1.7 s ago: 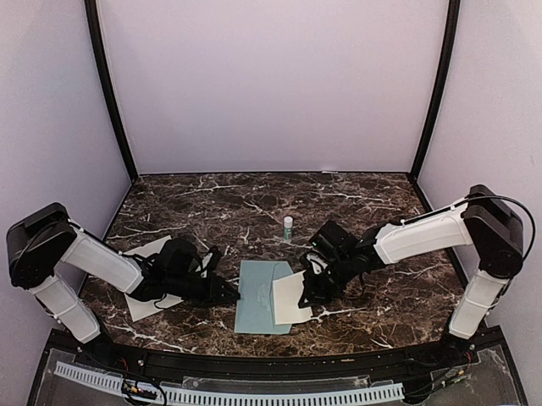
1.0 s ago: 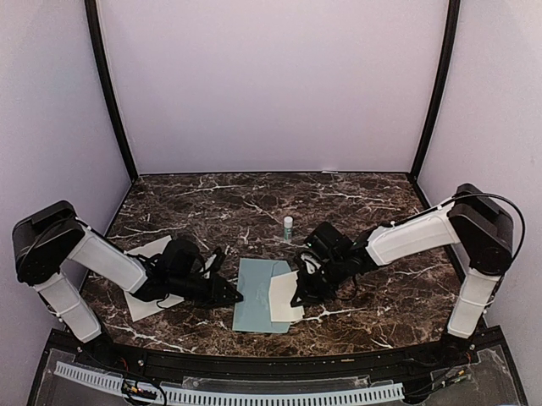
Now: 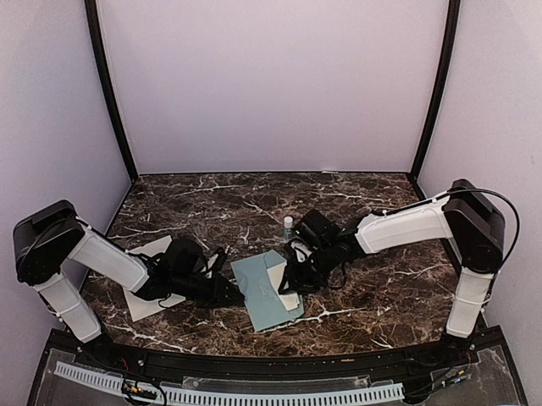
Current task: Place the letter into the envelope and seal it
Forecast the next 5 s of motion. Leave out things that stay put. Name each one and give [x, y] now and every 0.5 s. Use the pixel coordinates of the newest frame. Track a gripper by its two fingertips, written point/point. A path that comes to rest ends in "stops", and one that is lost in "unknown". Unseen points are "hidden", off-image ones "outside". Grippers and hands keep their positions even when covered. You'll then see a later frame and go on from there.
robot's left gripper: [239, 300]/[243, 298] [235, 295]/[244, 291] [240, 292]/[248, 289] [242, 292]/[249, 289] [243, 291]/[249, 289] [242, 291]/[249, 288] [242, 291]/[249, 288] [243, 291]/[249, 288] [237, 284]/[246, 280] [184, 229]/[203, 221] [137, 246]/[152, 229]
robot's right gripper: [280, 292]/[290, 293] [283, 285]/[299, 285] [278, 282]/[295, 281] [267, 287]/[282, 284] [262, 289]/[278, 286] [267, 284]/[287, 279] [262, 286]/[282, 282] [260, 286]/[277, 283] [260, 283]/[281, 278] [269, 229]/[296, 226] [297, 216]/[323, 216]

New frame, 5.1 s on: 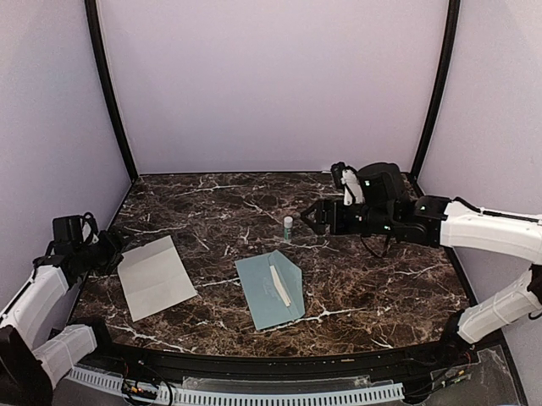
creased cream letter sheet: [156, 278] [156, 278] [156, 278] [161, 277] [168, 276] [171, 272] [179, 246] [187, 221] [215, 229] [252, 248] [259, 259]
robot's left gripper: [123, 255]/[135, 236] [113, 269]/[121, 249] [115, 273]/[122, 255] [126, 269]/[130, 257] [132, 269]/[135, 260] [136, 267]/[137, 264] [140, 252]/[140, 251] [163, 191]/[163, 191] [211, 185]/[211, 185] [242, 213]/[242, 213] [246, 220]/[246, 220]
robot's right gripper: [303, 215]/[329, 215] [322, 213]/[348, 214] [325, 213]/[352, 214] [326, 213]/[353, 215] [323, 214]/[350, 216] [323, 213]/[349, 216] [322, 212]/[349, 215] [306, 201]/[329, 197] [278, 205]/[294, 190] [276, 208]/[287, 191] [278, 211]/[280, 205]

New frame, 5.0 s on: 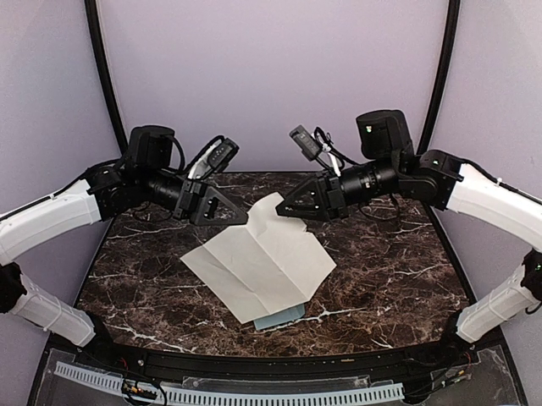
creased cream letter sheet: [259, 260] [265, 252] [266, 246] [260, 243] [254, 240] [254, 248] [255, 249] [252, 261] [248, 263] stops
robot's left gripper: [247, 220]/[246, 220] [250, 219]/[244, 220] [249, 225]/[247, 225] [247, 215]/[247, 215] [250, 205]/[250, 205] [252, 205]/[252, 204] [247, 206]/[249, 206] [236, 195]/[236, 200] [239, 209]/[235, 211] [238, 211]/[238, 211] [236, 205]/[236, 206]
robot's right gripper: [278, 211]/[279, 206] [283, 204]/[283, 204] [291, 194]/[291, 194] [304, 186]/[319, 179] [294, 205]/[310, 196] [280, 229]/[284, 226] [281, 228]/[281, 228] [271, 239]/[271, 239] [266, 241]/[266, 241] [266, 241]/[266, 241] [276, 248]/[276, 247]

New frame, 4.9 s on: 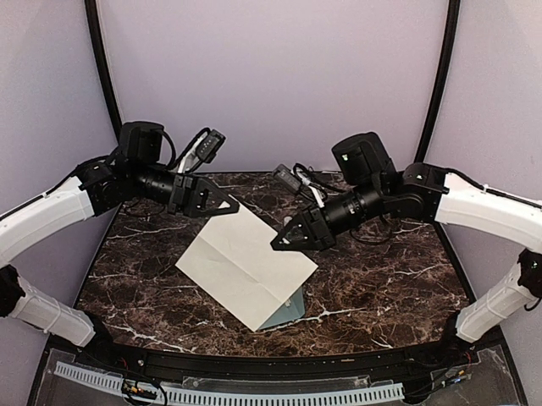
creased cream letter sheet: [246, 264] [251, 259] [244, 258] [246, 250] [247, 242] [251, 236] [257, 228] [279, 212] [262, 229] hidden hidden
robot's left gripper: [237, 207]/[237, 207] [234, 206]/[234, 206] [228, 202]/[227, 202] [222, 191]/[221, 191] [220, 187]/[220, 187] [220, 182]/[219, 182] [219, 179]/[219, 179] [198, 179]/[208, 165] [234, 203]/[241, 182] [238, 212]/[244, 196] [242, 213]/[245, 207]
robot's right gripper: [272, 246]/[273, 245] [281, 246]/[281, 246] [289, 248]/[289, 248] [287, 243]/[293, 237] [287, 210]/[289, 208] [283, 215]/[286, 212] [289, 207]/[289, 207] [297, 193]/[297, 193] [260, 215]/[260, 215] [246, 226]/[246, 226] [248, 229]/[248, 229]

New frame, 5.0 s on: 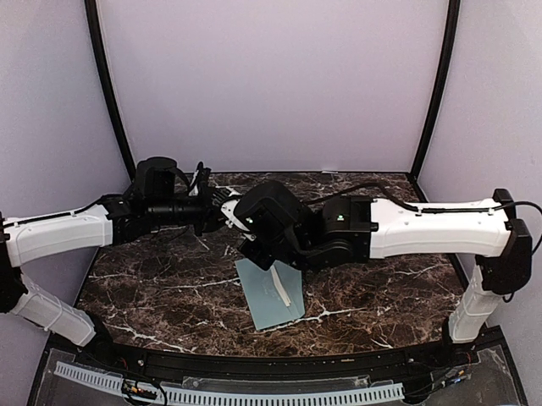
creased cream letter sheet: hidden [266, 228] [252, 206] [251, 193] [251, 183] [250, 184] [247, 185] [240, 186] [238, 188] [235, 189] [237, 192]
robot's left gripper: [242, 213]/[245, 207] [245, 215]/[245, 214] [223, 187]/[223, 187] [222, 170]/[222, 170] [217, 163]/[217, 163] [217, 162]/[217, 162] [219, 163]/[219, 163] [219, 164]/[219, 164] [221, 168]/[221, 168] [221, 169]/[221, 169] [226, 172]/[226, 172]
robot's right gripper: [248, 229]/[248, 229] [242, 246]/[252, 229] [247, 238]/[280, 202] [284, 188]/[312, 184] [304, 181]/[325, 188] [277, 201]/[290, 199] [271, 201]/[277, 195] [261, 198]/[266, 194] [257, 192]/[261, 189] [251, 190]/[253, 189] [248, 188]/[249, 188]

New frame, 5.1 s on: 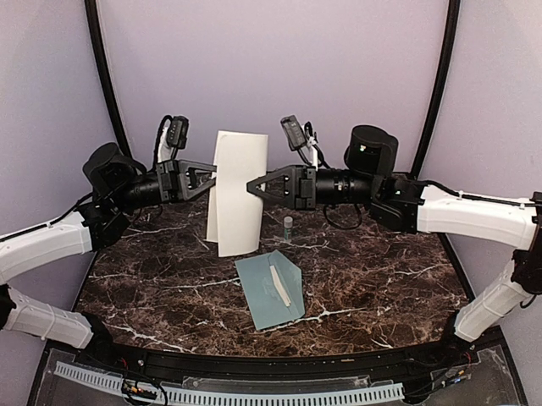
creased cream letter sheet: [237, 192] [239, 192] [241, 191] [241, 192] [241, 195] [242, 197] [241, 200] [240, 199] [232, 180] [226, 165] [223, 160]
robot's left gripper: [227, 172]/[226, 172] [230, 174]/[229, 173] [231, 175]/[221, 172] [231, 185]/[231, 185] [231, 186]/[230, 186] [231, 190]/[231, 190] [232, 193]/[232, 193] [229, 192]/[229, 192] [221, 179]/[221, 179] [212, 159]/[212, 159] [211, 155]/[211, 155]
robot's right gripper: [248, 188]/[248, 187] [247, 185]/[247, 185] [248, 185]/[248, 185] [249, 184]/[251, 183] [265, 162]/[268, 161] [259, 163]/[260, 163] [265, 153]/[265, 153] [270, 146]/[272, 147] [266, 160]/[269, 161] [252, 204]/[254, 203] [251, 207]/[251, 207]

